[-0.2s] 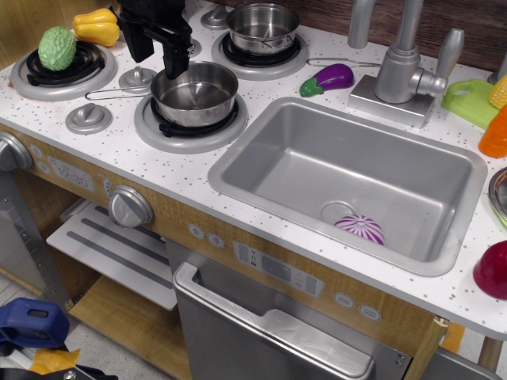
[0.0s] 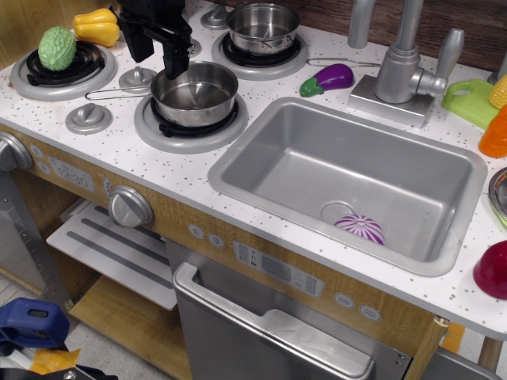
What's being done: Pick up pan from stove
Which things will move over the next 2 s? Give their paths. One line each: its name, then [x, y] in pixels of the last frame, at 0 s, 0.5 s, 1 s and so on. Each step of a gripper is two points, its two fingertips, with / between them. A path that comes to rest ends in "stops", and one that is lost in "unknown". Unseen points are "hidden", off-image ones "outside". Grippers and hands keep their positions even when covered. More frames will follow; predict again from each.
steel pan with wire handle: [193, 93] [193, 93] [193, 93] [186, 84] [182, 79]
black gripper: [143, 59]/[175, 77] [145, 74]/[173, 89] [151, 85]/[168, 95] [150, 71]/[161, 77] [150, 63]/[157, 66]

